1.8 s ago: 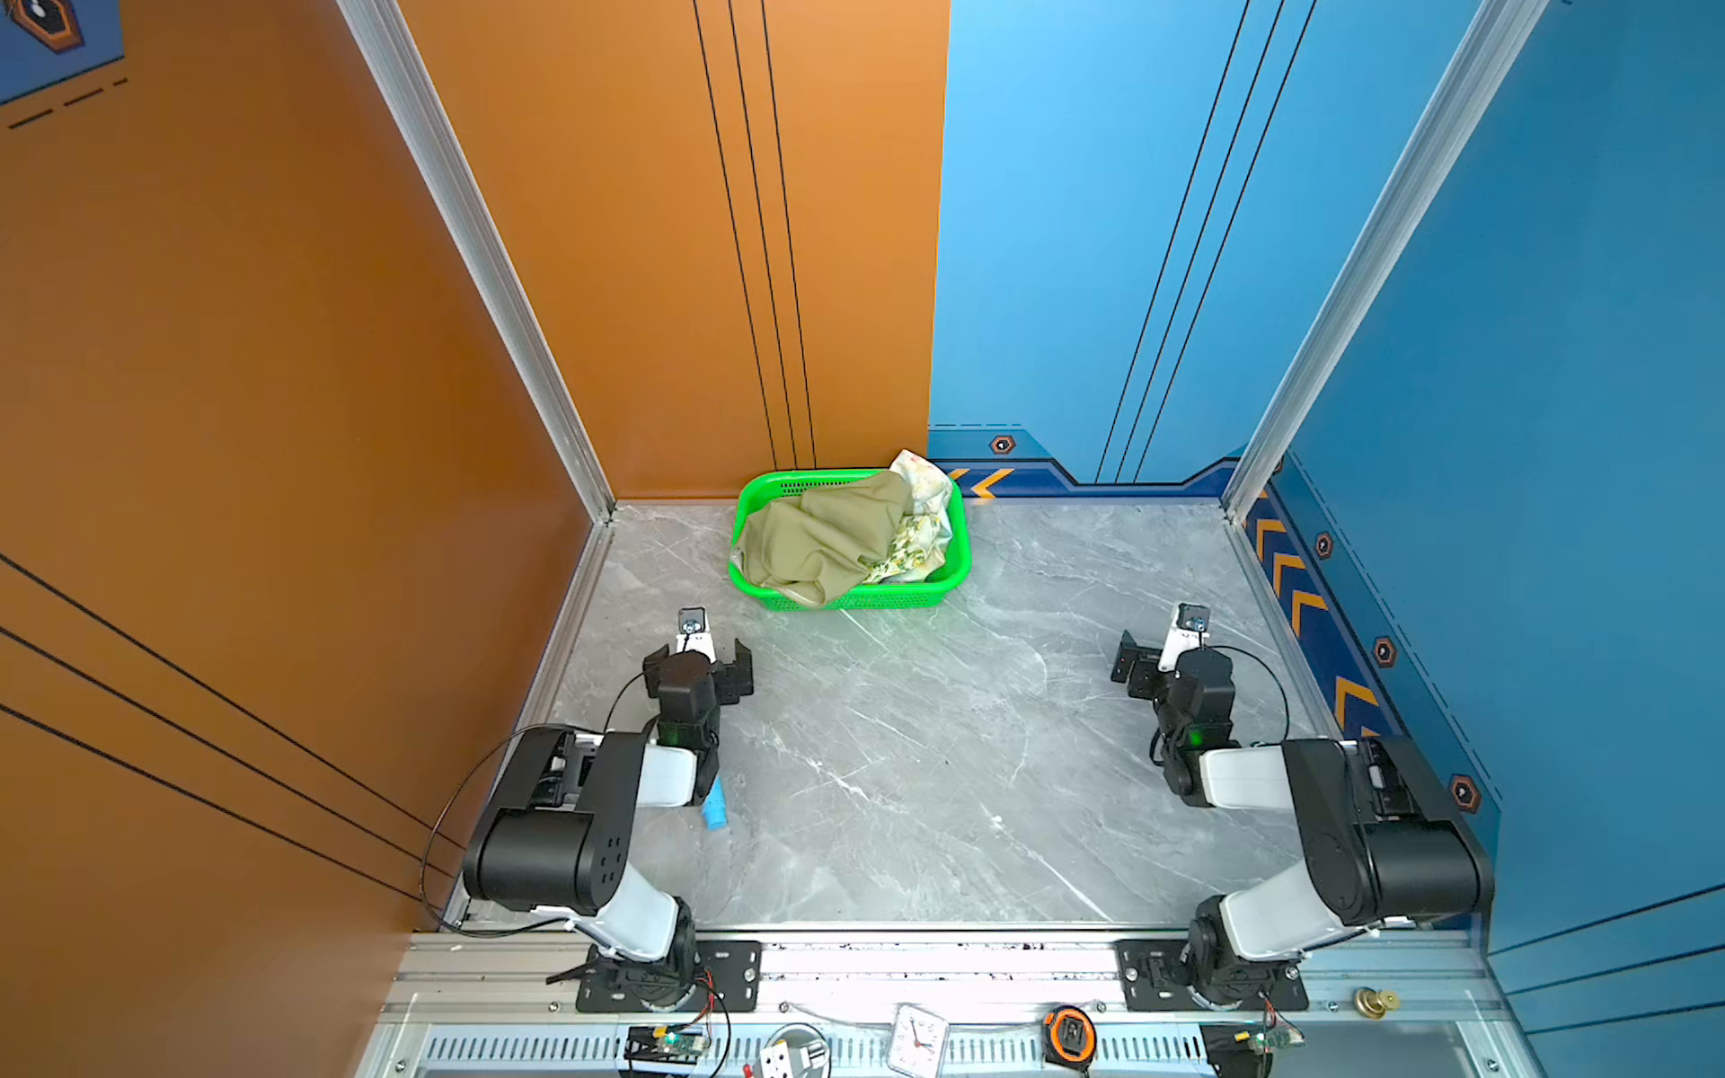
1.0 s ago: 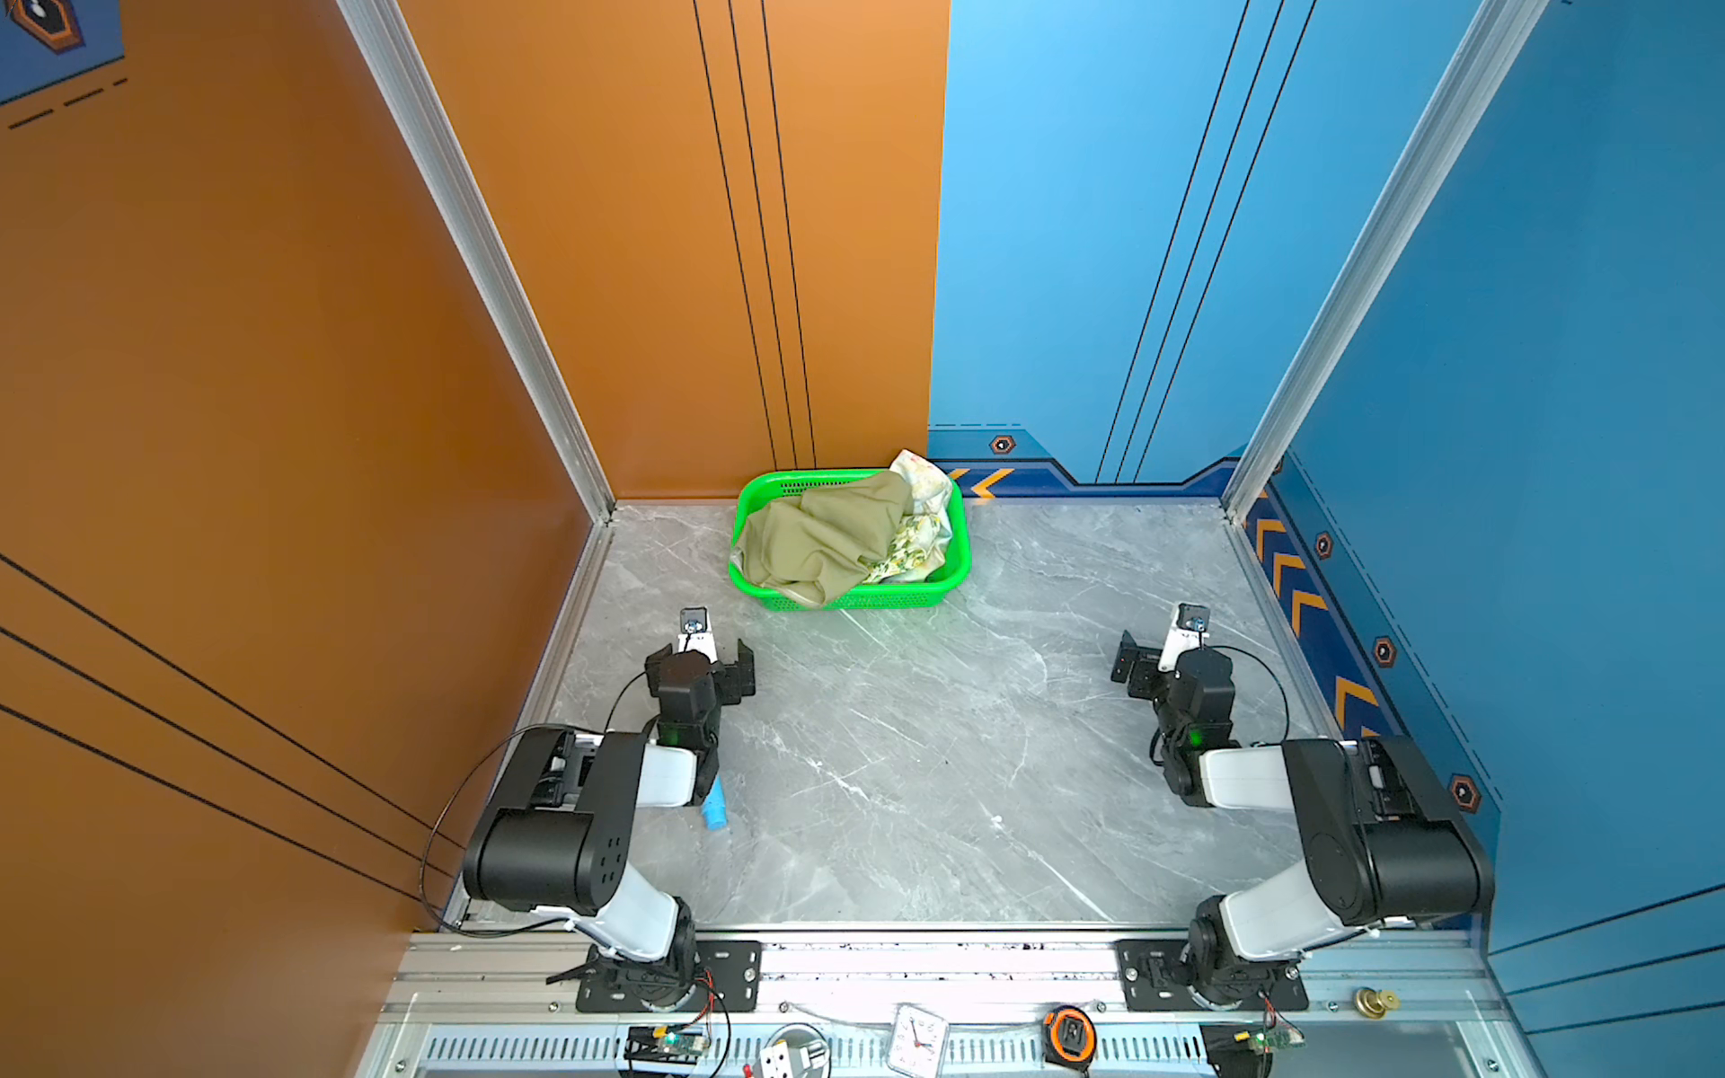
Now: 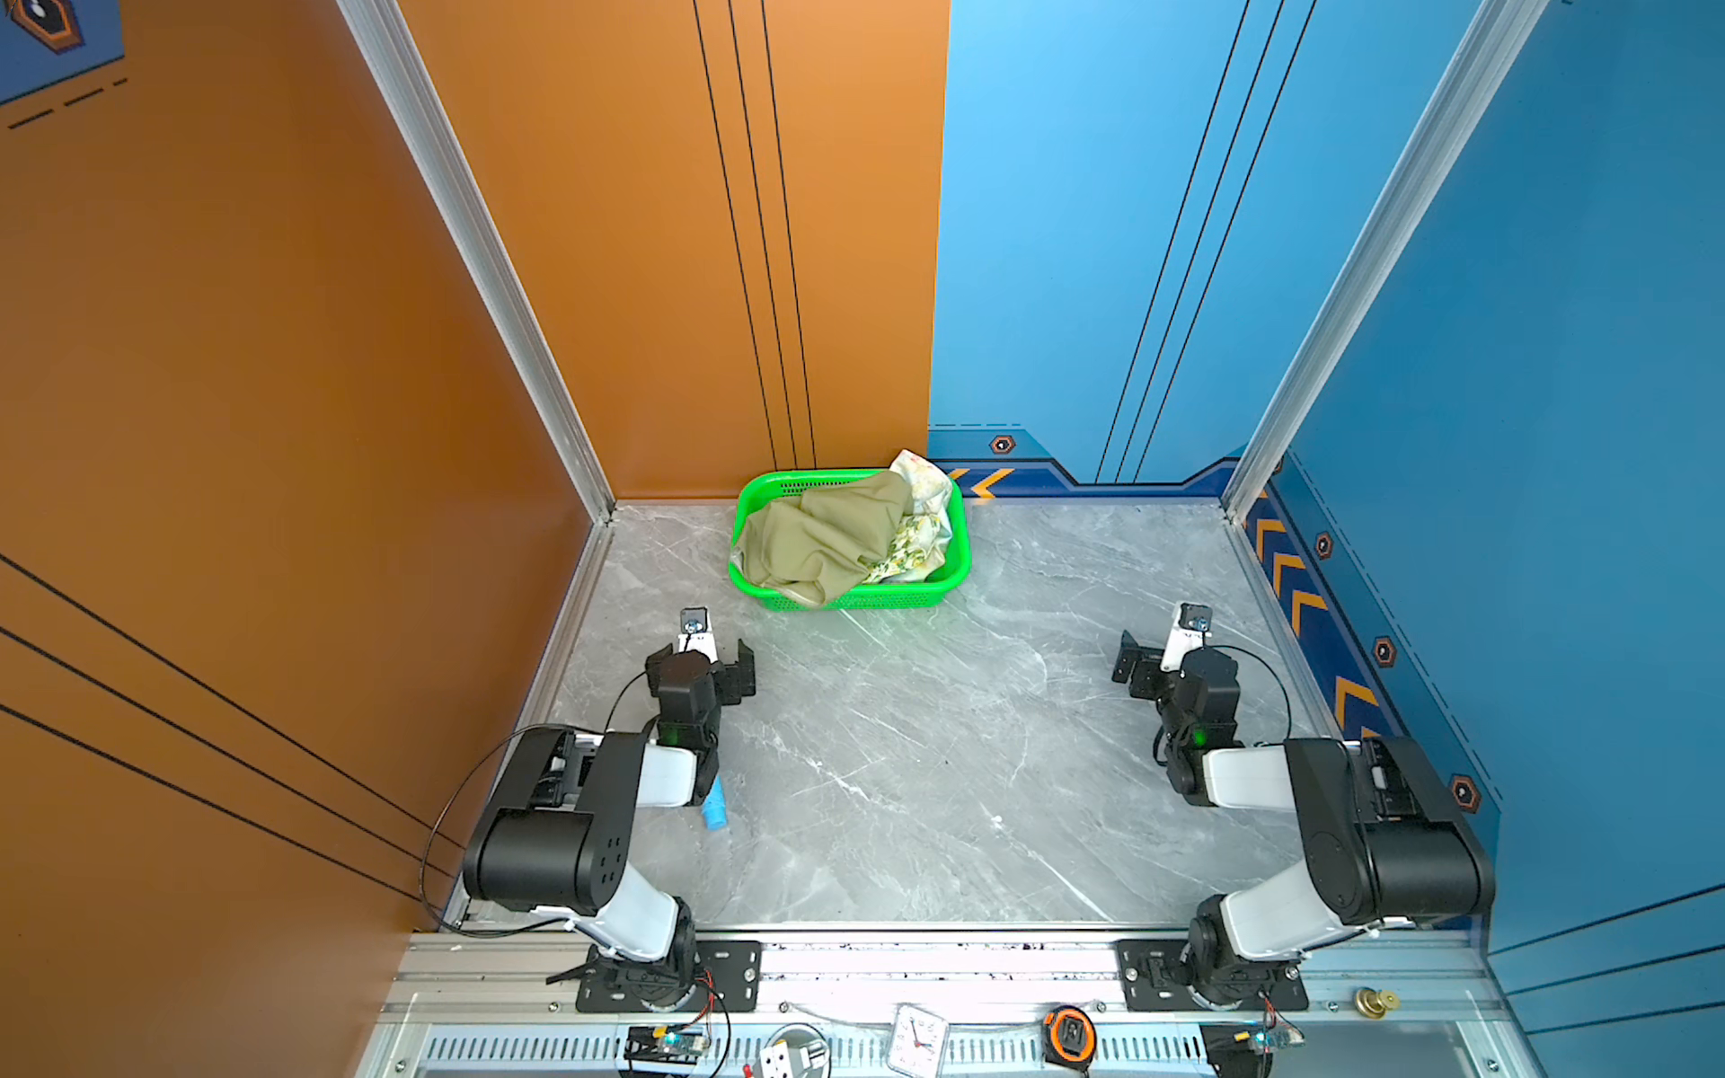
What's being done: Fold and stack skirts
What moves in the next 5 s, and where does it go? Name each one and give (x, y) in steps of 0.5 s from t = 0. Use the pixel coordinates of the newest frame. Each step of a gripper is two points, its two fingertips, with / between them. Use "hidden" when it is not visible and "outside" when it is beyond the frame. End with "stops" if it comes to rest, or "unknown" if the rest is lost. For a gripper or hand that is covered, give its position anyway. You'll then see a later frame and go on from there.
green plastic basket: (852, 539) (852, 539) (852, 539) (852, 539) (852, 539) (818, 537) (761, 535) (729, 534) (727, 534) (720, 534) (707, 535)
olive green skirt: (819, 536) (819, 536) (819, 536) (819, 536) (819, 536) (786, 533) (730, 528) (699, 526) (698, 526) (690, 526) (676, 529)
floral print skirt: (862, 534) (862, 534) (862, 534) (862, 534) (862, 534) (830, 534) (776, 534) (745, 534) (744, 534) (736, 534) (724, 534)
robot's left gripper: (677, 647)/(740, 644) (681, 646)/(745, 644) (689, 566)/(764, 566) (718, 577)/(789, 584) (717, 596)/(788, 601) (699, 598)/(769, 597) (690, 600)/(761, 596) (768, 562)/(830, 573) (808, 546)/(856, 560) (810, 559)/(837, 564) (787, 562)/(809, 563)
robot's right gripper: (1126, 635)/(1192, 644) (1121, 636)/(1189, 643) (1089, 586)/(1152, 596) (964, 537)/(1013, 542) (941, 536)/(980, 540) (914, 541)/(945, 541) (812, 548)/(852, 543) (988, 495)/(1031, 506) (1011, 534)/(1055, 543) (1009, 548)/(1054, 555) (1010, 568)/(1054, 574)

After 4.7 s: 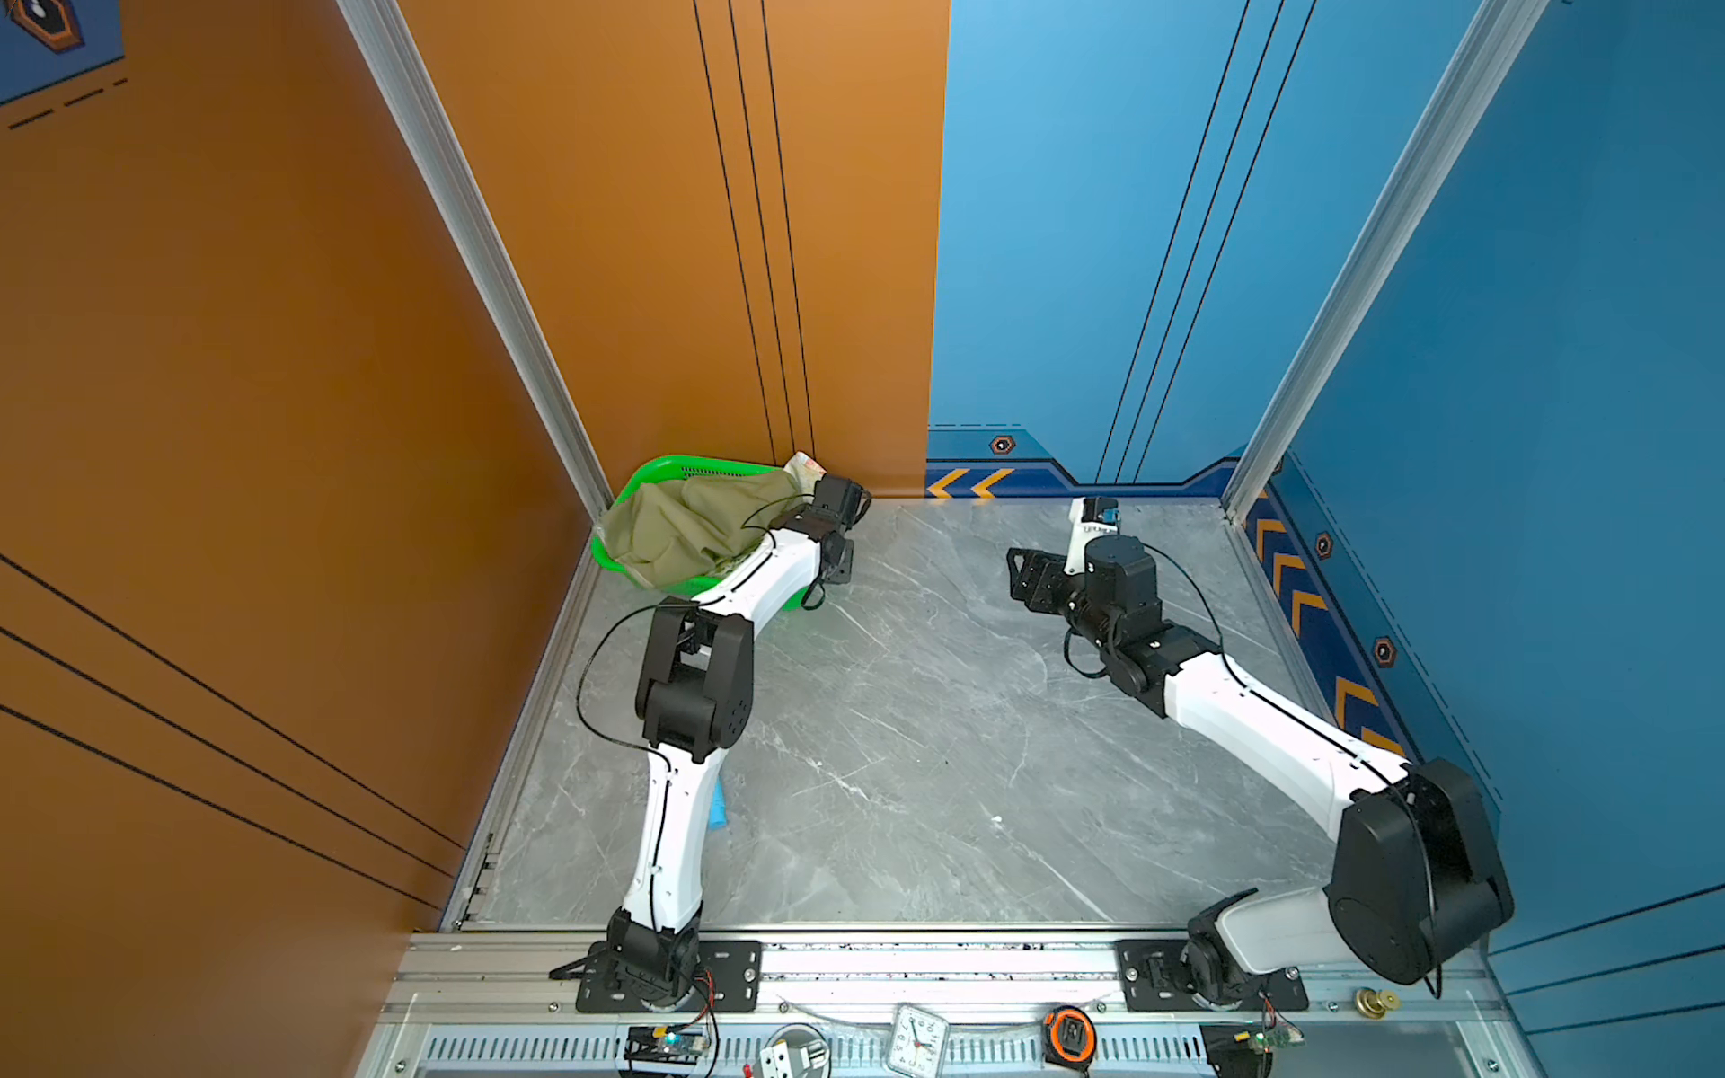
green plastic basket: (717, 534) (701, 536) (685, 539) stops
olive green skirt: (687, 526) (669, 532) (651, 538) (647, 539) (647, 539) (647, 539) (658, 521) (801, 570) (964, 630) (967, 661) (960, 666)
floral print skirt: (733, 534) (717, 535) (701, 536) stops
robot's left gripper: (802, 561)/(824, 564) (785, 561)/(805, 561) (766, 550)/(810, 547) (725, 502)/(789, 500) (599, 570)/(660, 542) (663, 551)/(686, 539) (682, 480)/(682, 480) (809, 381)/(809, 381) (938, 412)/(938, 412) (900, 495)/(959, 489) (800, 535)/(861, 521)
robot's right gripper: (1010, 553)/(1054, 560) (1009, 571)/(1053, 577) (1004, 571)/(1055, 578) (1001, 559)/(1062, 566) (942, 597)/(1005, 586) (959, 588)/(1024, 576) (983, 570)/(1051, 563) (1069, 521)/(1135, 538) (1157, 534)/(1216, 568) (1117, 561)/(1171, 592) (941, 685)/(996, 666)

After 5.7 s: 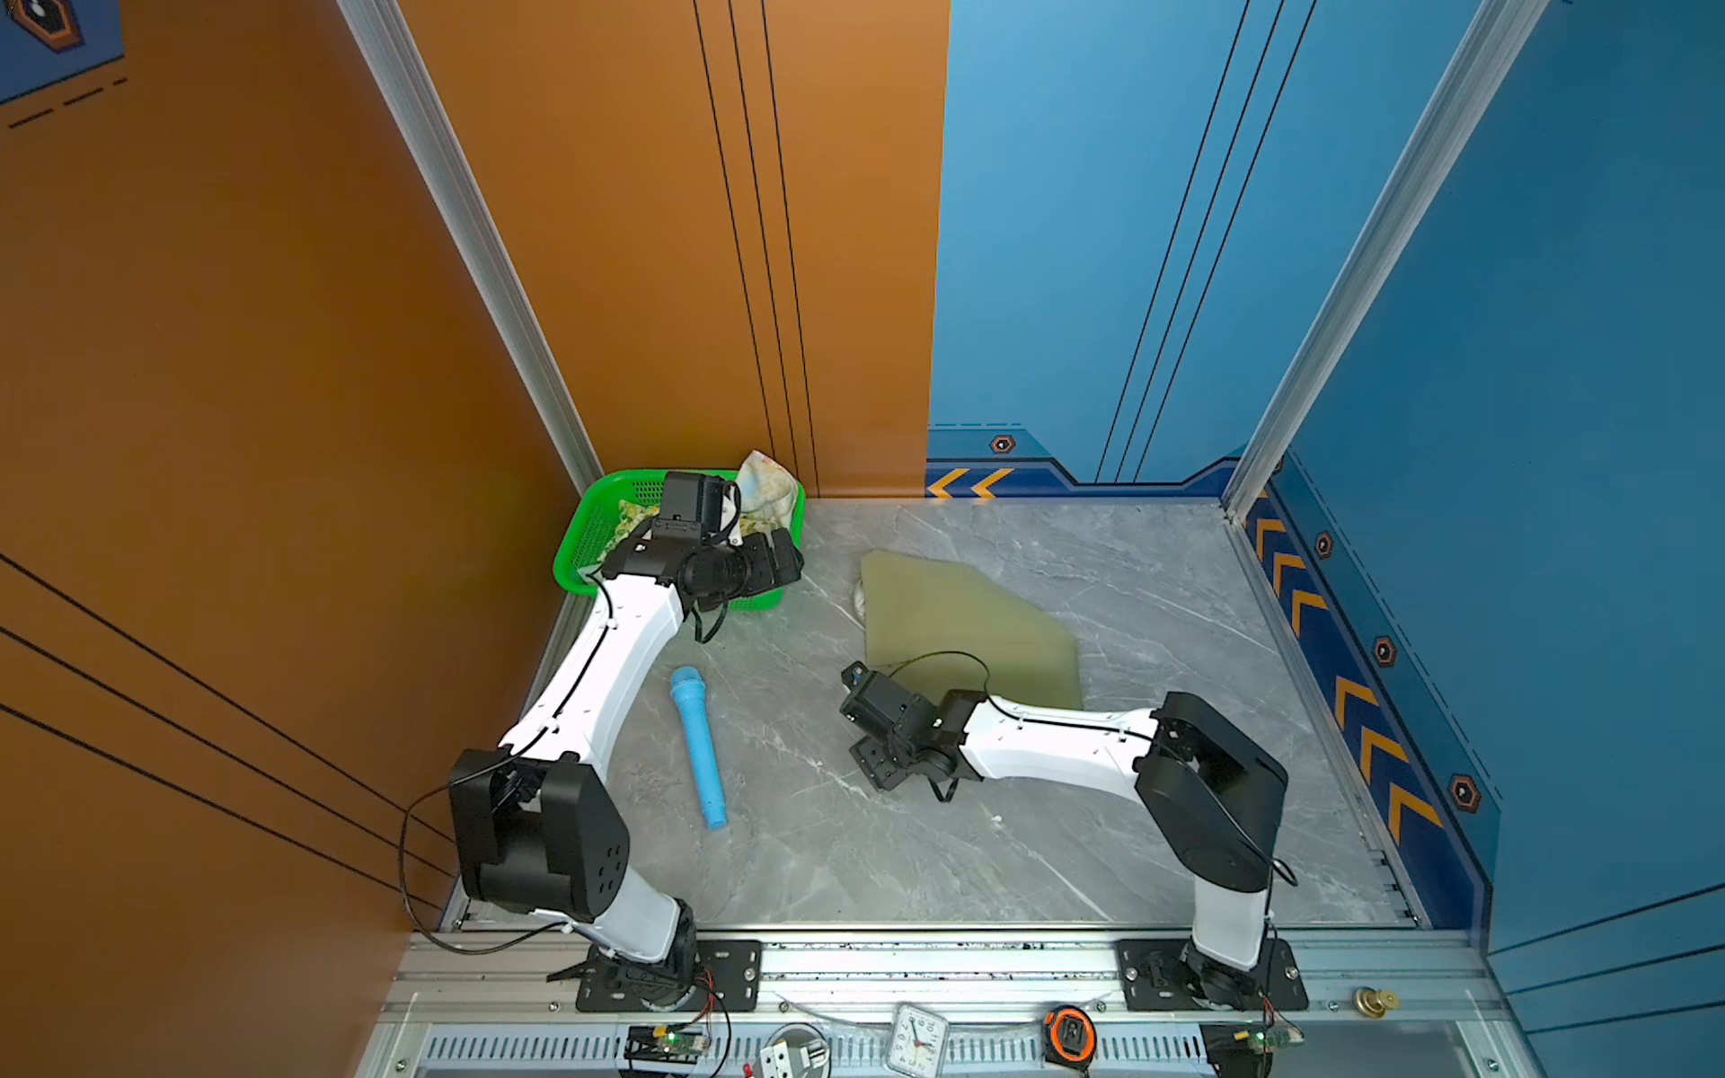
olive green skirt: (960, 666) (964, 662) (983, 646) (989, 644) (989, 644) (989, 644) (992, 629) (995, 608) (995, 588) (992, 655) (981, 654)
robot's left gripper: (743, 582)/(801, 561) (738, 582)/(798, 565) (770, 587)/(835, 588) (790, 610)/(853, 613) (790, 624)/(852, 627) (786, 620)/(849, 624) (775, 614)/(838, 617) (775, 612)/(839, 615) (794, 612)/(857, 621) (794, 608)/(858, 618) (819, 618)/(880, 639)
robot's right gripper: (867, 758)/(904, 728) (888, 736)/(889, 736) (1102, 557)/(1105, 559) (1053, 610)/(1100, 616) (954, 721)/(992, 702) (930, 719)/(965, 697) (955, 668)/(955, 667) (986, 596)/(987, 596) (1003, 516)/(1004, 516) (971, 570)/(1014, 563) (984, 675)/(1031, 664)

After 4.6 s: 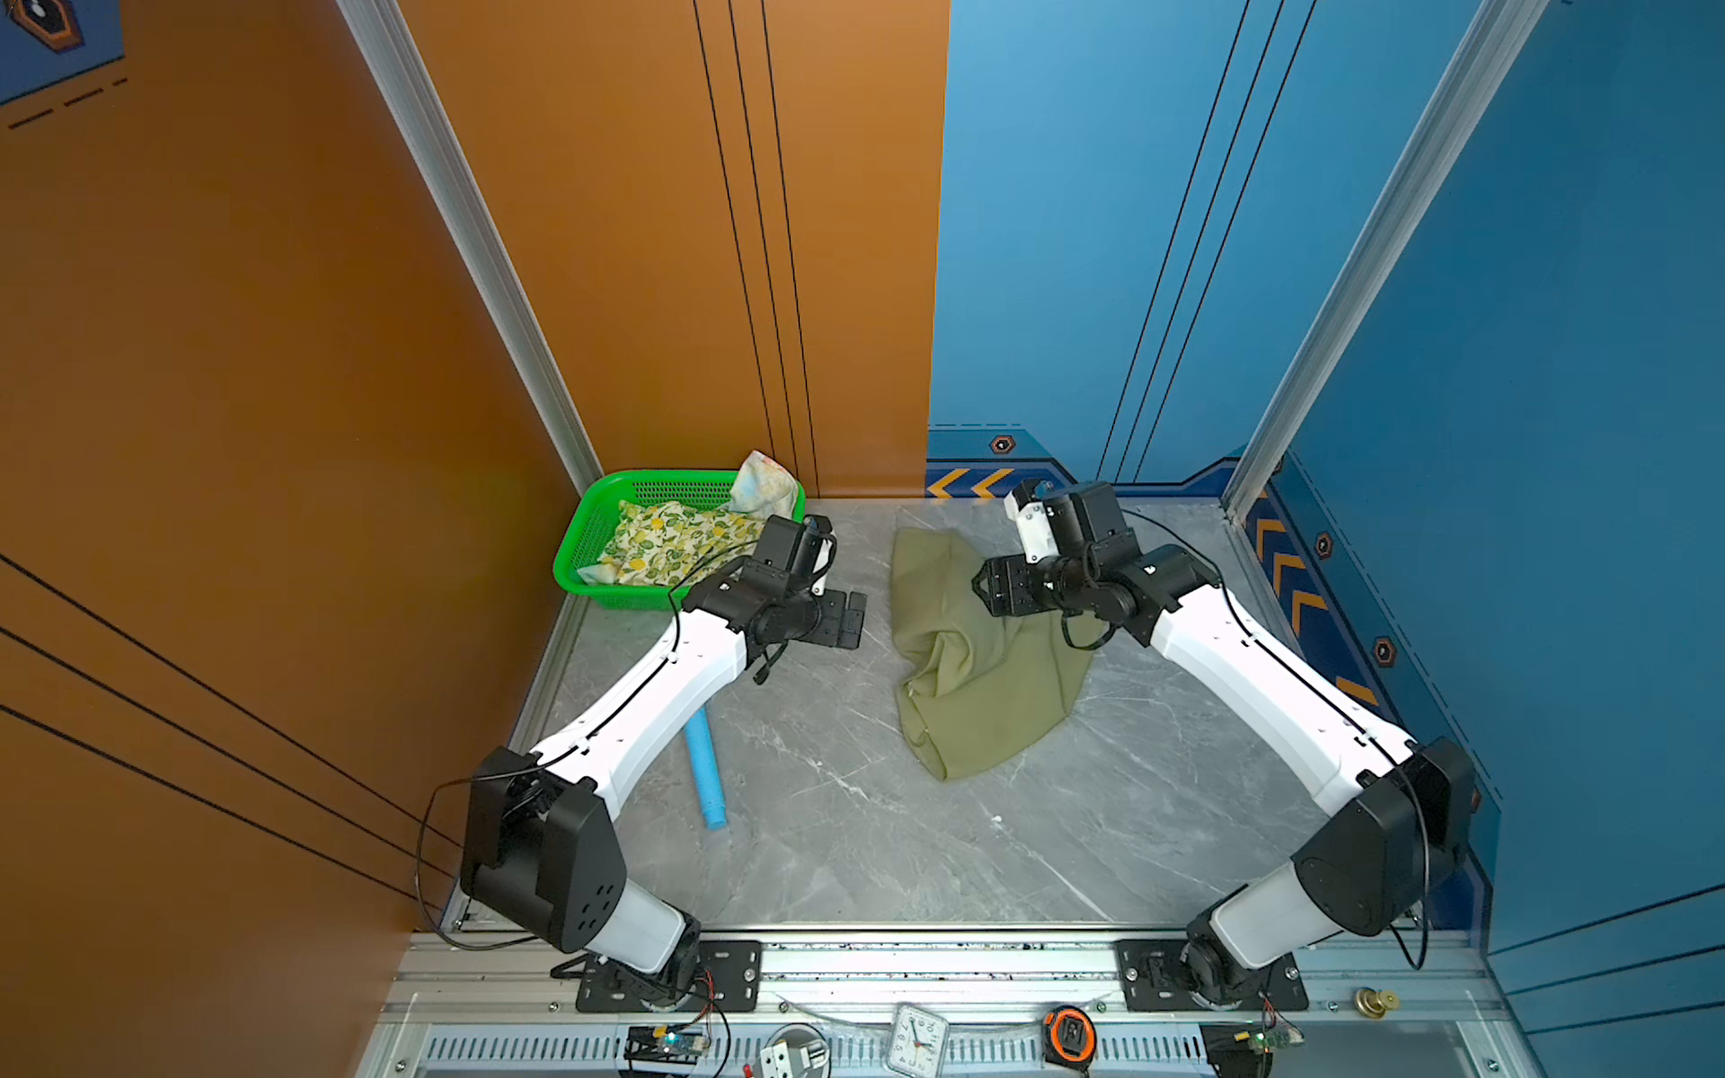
olive green skirt: (981, 660) (981, 652) (981, 647) (983, 641) (993, 638) (1009, 651) (1024, 663) (1024, 663) (1024, 633) (1003, 566) (1043, 474)
robot's left gripper: (798, 608)/(862, 619) (811, 616)/(873, 635) (786, 611)/(850, 622) (786, 611)/(850, 622) (793, 613)/(856, 625) (851, 633)/(914, 653) (959, 692)/(1015, 725) (1040, 685)/(1058, 696) (978, 576)/(979, 576) (915, 462)/(916, 462) (918, 424)/(918, 424)
robot's right gripper: (975, 585)/(1021, 577) (972, 708)/(1018, 695) (932, 773)/(970, 756) (946, 763)/(946, 763) (1031, 664)/(1032, 664) (1120, 670)/(1121, 670) (1140, 703)/(1141, 703) (1143, 703)/(1144, 703) (1169, 646)/(1170, 647) (1187, 516)/(1188, 516) (1191, 416)/(1192, 416)

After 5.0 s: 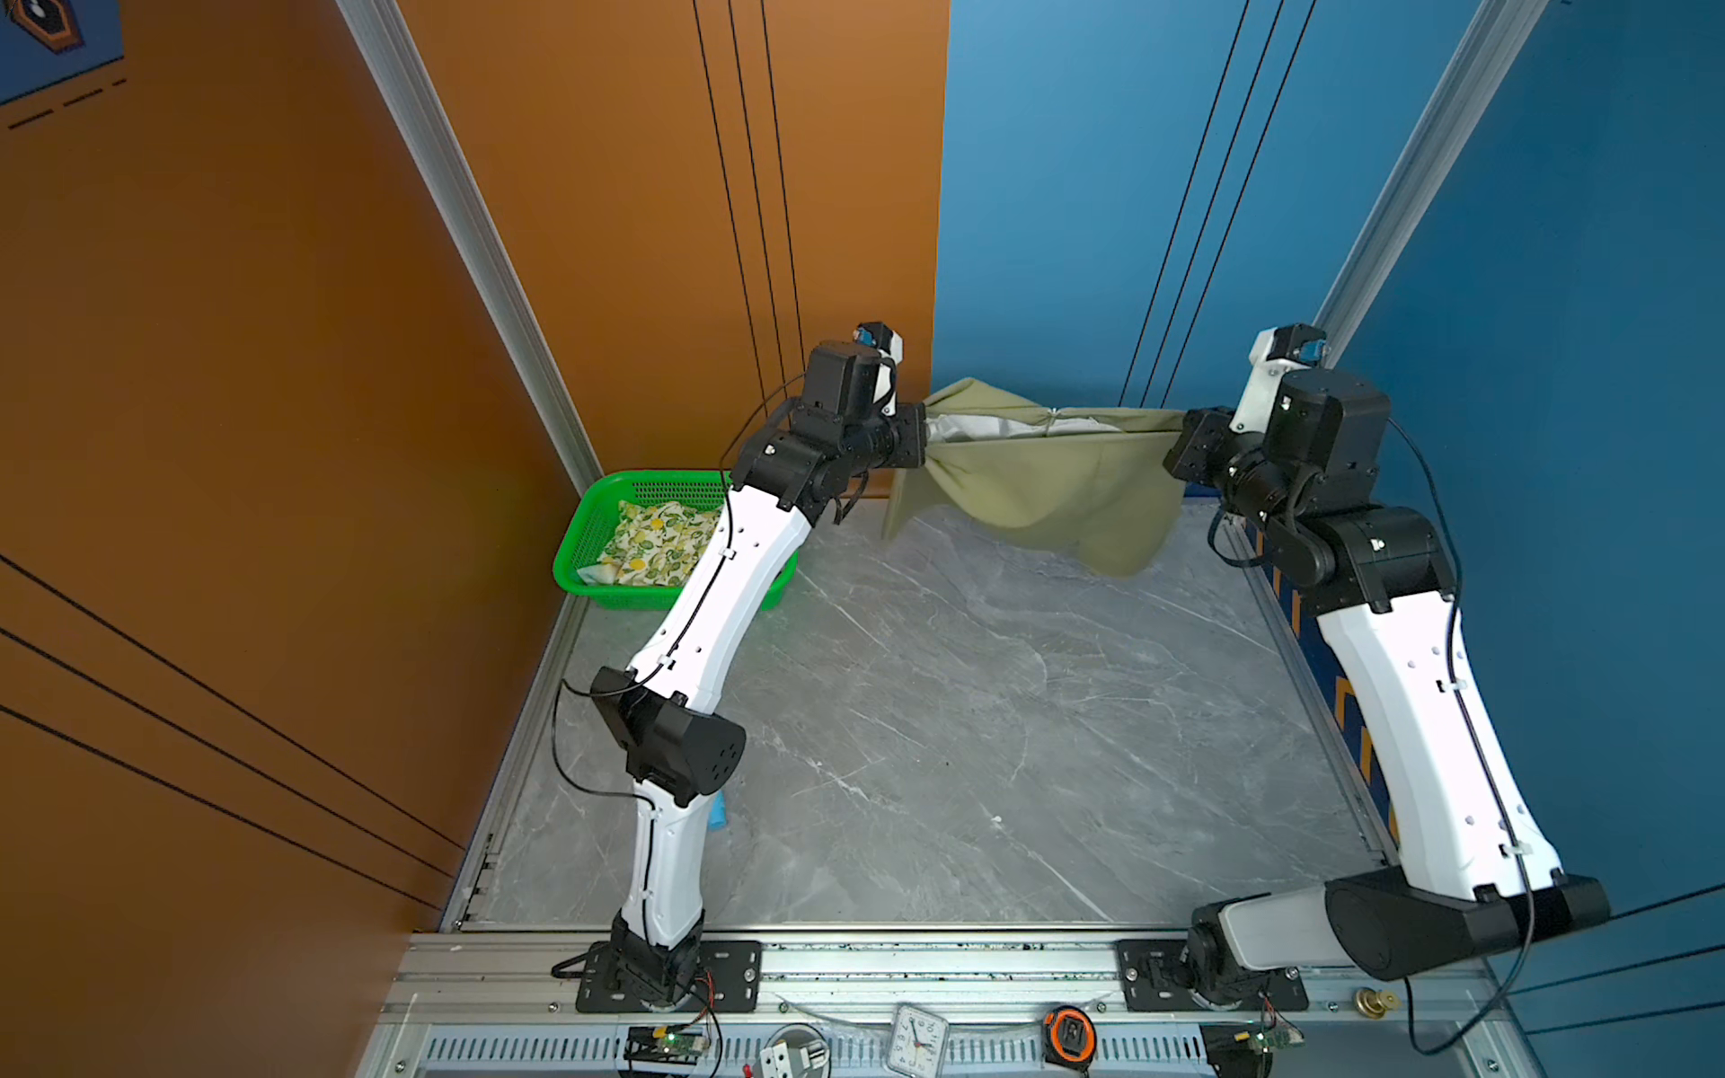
olive green skirt: (1043, 474) (1024, 636) (1022, 658) (1022, 658) (1022, 658) (1022, 658) (1020, 658) (1011, 653) (992, 655) (970, 663) (993, 670)
robot's left gripper: (918, 424)/(918, 424) (850, 699)/(914, 703) (855, 702)/(920, 705) (860, 700)/(918, 704) (862, 688)/(919, 693) (863, 689)/(919, 694) (869, 700)/(908, 704) (910, 712)/(910, 712) (913, 723)/(913, 723) (925, 735)/(925, 735) (1045, 746)/(1062, 754)
robot's right gripper: (1191, 416)/(1192, 416) (1148, 661)/(1210, 677) (1122, 729)/(1176, 750) (1130, 700)/(1166, 728) (1140, 610)/(1169, 635) (1138, 578)/(1166, 595) (1136, 581)/(1137, 581) (1104, 536)/(1104, 537) (907, 516)/(908, 517) (986, 483)/(1030, 501) (1197, 551)/(1246, 589)

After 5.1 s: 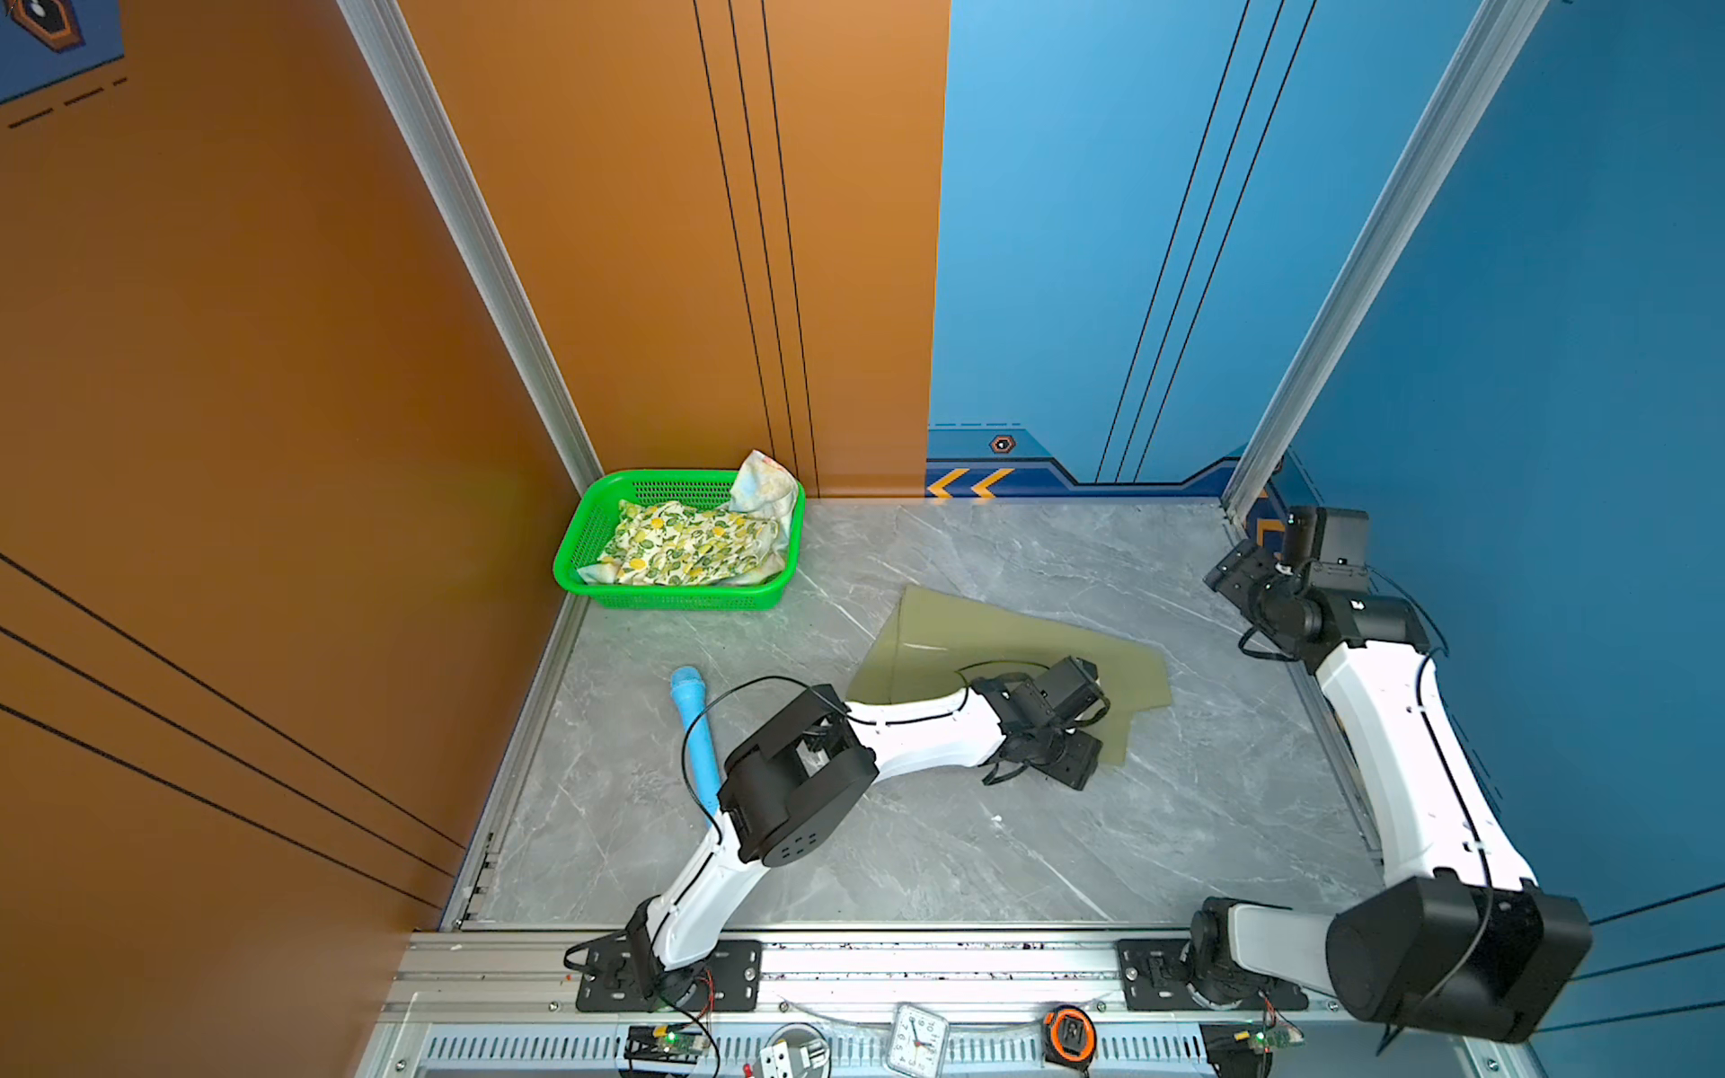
robot's left gripper: (1054, 748)/(1092, 767) (912, 700)/(957, 704) (881, 719)/(918, 716) (910, 706)/(918, 706) (915, 708)/(915, 708) (918, 689)/(919, 689) (898, 597)/(898, 597) (881, 590)/(881, 590) (860, 668)/(861, 668) (834, 677)/(875, 672) (867, 627)/(915, 632)
robot's right gripper: (1219, 568)/(1267, 609) (1165, 642)/(1207, 678) (1144, 664)/(1177, 694) (1152, 670)/(1180, 696) (1153, 682)/(1174, 703) (1158, 688)/(1159, 689) (1159, 627)/(1159, 628) (1150, 668)/(1150, 668) (1129, 749)/(1137, 757) (1116, 727)/(1154, 759) (1114, 717)/(1146, 748)

